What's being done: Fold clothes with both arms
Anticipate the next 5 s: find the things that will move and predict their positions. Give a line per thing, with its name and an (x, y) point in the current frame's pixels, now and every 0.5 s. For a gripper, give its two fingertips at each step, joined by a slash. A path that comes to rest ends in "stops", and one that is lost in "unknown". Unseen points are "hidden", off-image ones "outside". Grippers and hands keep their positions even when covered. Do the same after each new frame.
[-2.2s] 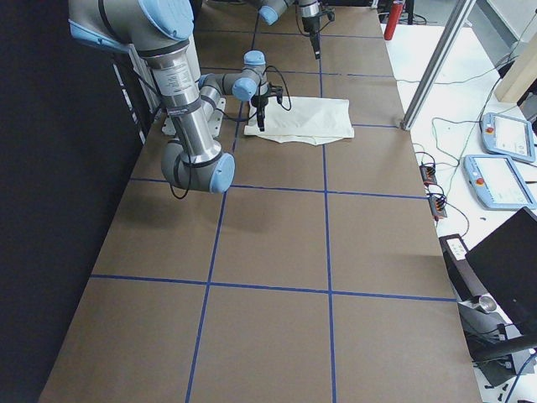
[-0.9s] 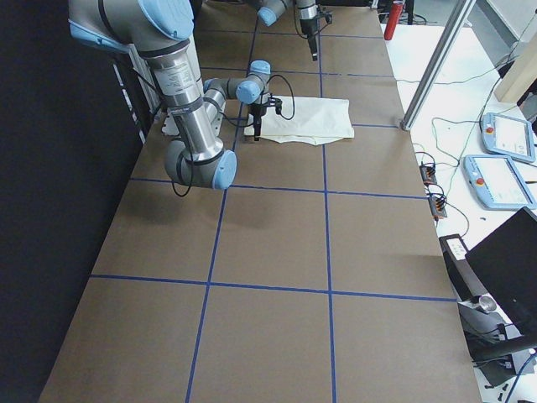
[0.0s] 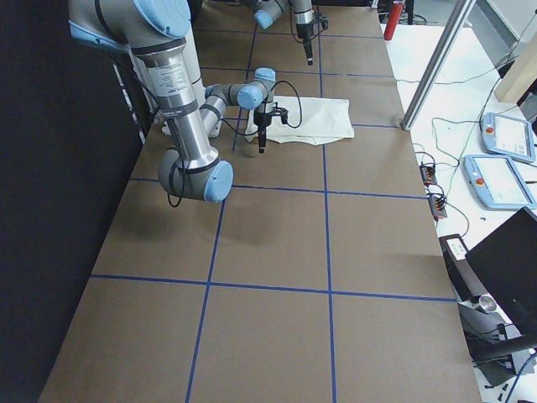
robot's right gripper: (260, 142)/(261, 153) (275, 127)/(277, 138) (278, 124)/(280, 135) (272, 128)/(274, 139) (271, 132)/(273, 142) (272, 137)/(274, 147) (274, 146)/(276, 157) (283, 132)/(285, 144) (305, 136)/(307, 148) (322, 139)/(325, 150) (335, 147)/(339, 159)

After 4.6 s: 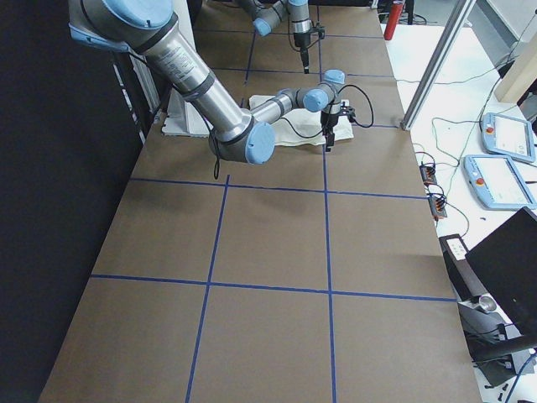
robot's left gripper: (305, 68)/(306, 75) (305, 68)/(306, 75) (297, 74)/(300, 80) (267, 90)/(274, 96) (255, 96)/(263, 102) (253, 95)/(261, 102) (253, 96)/(259, 102) (256, 100)/(256, 101) (253, 96)/(253, 97) stops
robot's right gripper: (324, 140)/(327, 151) (337, 148)/(341, 159) (339, 131)/(343, 144) (322, 121)/(326, 136) (312, 118)/(314, 134) (310, 117)/(312, 133) (310, 118)/(311, 133) (310, 119)/(311, 135) (298, 117)/(298, 133) (269, 115)/(261, 128) (254, 125)/(242, 136)

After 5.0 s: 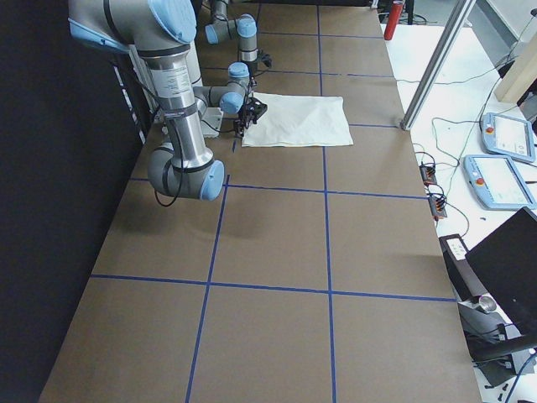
white cloth garment: (297, 121) (297, 121) (297, 121) (296, 120) (296, 120) (294, 119) (282, 118) (276, 118) (288, 120) (297, 121) (300, 123)
robot's left gripper: (250, 97)/(250, 97) (249, 97)/(250, 97) (249, 97)/(249, 97) (249, 97)/(249, 97) (249, 97)/(249, 97) (247, 94)/(247, 94) (229, 89)/(229, 89) (234, 83)/(234, 83) (283, 78)/(283, 78) (306, 88)/(306, 88) (312, 83)/(316, 87)
robot's right gripper: (254, 125)/(242, 136) (253, 129)/(240, 140) (251, 132)/(242, 139) (251, 132)/(245, 138) (250, 133)/(249, 134) (247, 127)/(247, 128) (224, 118)/(224, 118) (241, 114)/(241, 115) (285, 112)/(285, 112) (312, 120)/(311, 121) (326, 115)/(319, 125)

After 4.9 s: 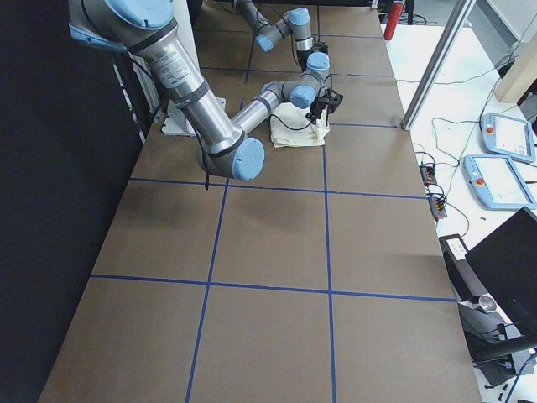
robot's left gripper: (311, 85)/(314, 89) (304, 84)/(309, 88) (292, 93)/(297, 95) (286, 97)/(290, 99) (275, 98)/(277, 100) (259, 103)/(260, 105) (262, 98)/(262, 100) (289, 67)/(288, 69) (316, 24)/(315, 30) outside outside
robot's right gripper: (323, 117)/(316, 125) (330, 110)/(320, 125) (333, 108)/(324, 124) (334, 107)/(326, 123) (336, 107)/(328, 123) (338, 106)/(329, 121) (338, 107)/(330, 123) (343, 117)/(336, 134) (345, 144)/(345, 163) (324, 201)/(329, 226) (301, 229)/(307, 256)

